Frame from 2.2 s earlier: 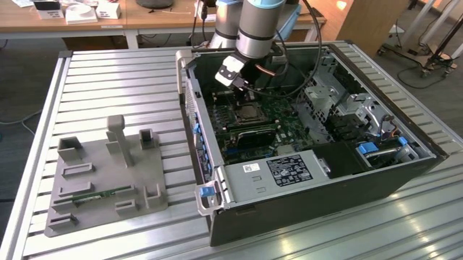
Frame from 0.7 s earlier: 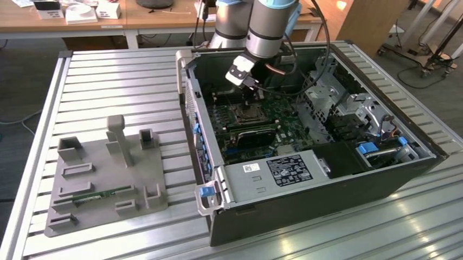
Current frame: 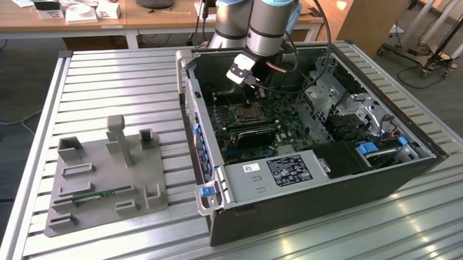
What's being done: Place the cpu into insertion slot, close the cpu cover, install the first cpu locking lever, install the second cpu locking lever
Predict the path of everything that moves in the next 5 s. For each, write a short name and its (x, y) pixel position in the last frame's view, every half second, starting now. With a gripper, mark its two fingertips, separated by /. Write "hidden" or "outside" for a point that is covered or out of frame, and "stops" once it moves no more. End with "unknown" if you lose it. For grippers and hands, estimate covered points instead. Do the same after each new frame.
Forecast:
gripper: (248, 108)/(248, 108) (249, 108)/(249, 108) (249, 108)/(249, 108) (250, 108)/(250, 108) (250, 108)/(250, 108) (250, 108)/(250, 108) (250, 108)/(250, 108) (251, 104)/(251, 104) (252, 98)/(252, 98) stops

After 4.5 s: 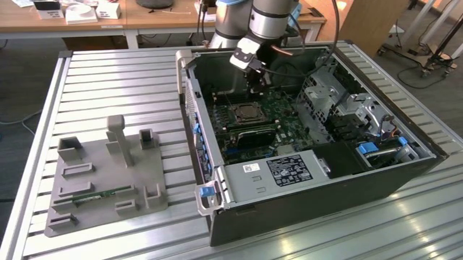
gripper: (252, 98)/(252, 98) (252, 98)/(252, 98) (252, 98)/(252, 98) (252, 98)/(252, 98) (253, 98)/(252, 98) (253, 98)/(253, 98) (253, 98)/(252, 98) (248, 99)/(248, 99) (242, 99)/(242, 99) (237, 100)/(237, 100) (236, 100)/(236, 100)

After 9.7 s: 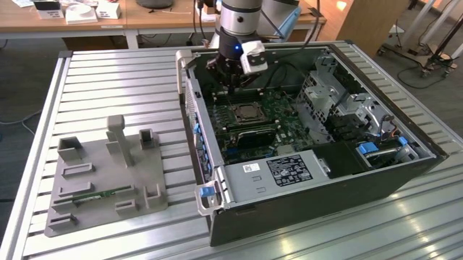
gripper: (232, 97)/(231, 97) (232, 97)/(231, 97) (231, 97)/(231, 97) (229, 97)/(229, 97) (225, 98)/(225, 98) (224, 97)/(224, 97) (223, 96)/(223, 96) (221, 95)/(221, 95) (220, 93)/(220, 93) stops

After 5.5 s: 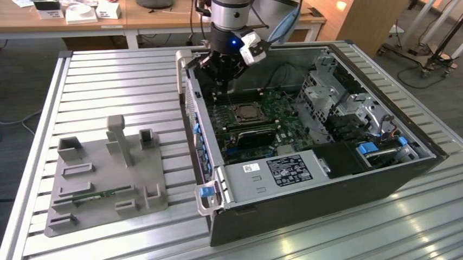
metal cpu locking lever: (229, 98) (232, 98) (235, 97) (239, 97) stops
gripper: (224, 91)/(224, 91) (227, 90)/(227, 90) (232, 90)/(232, 90) (236, 90)/(236, 90) (240, 90)/(240, 90) (242, 90)/(242, 90) stops

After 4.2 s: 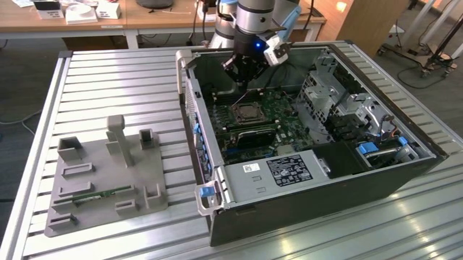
gripper: (243, 91)/(243, 91) (243, 90)/(243, 90) (245, 91)/(245, 91) (246, 92)/(246, 92) (248, 93)/(248, 93) (249, 94)/(249, 94) (249, 96)/(249, 96) stops

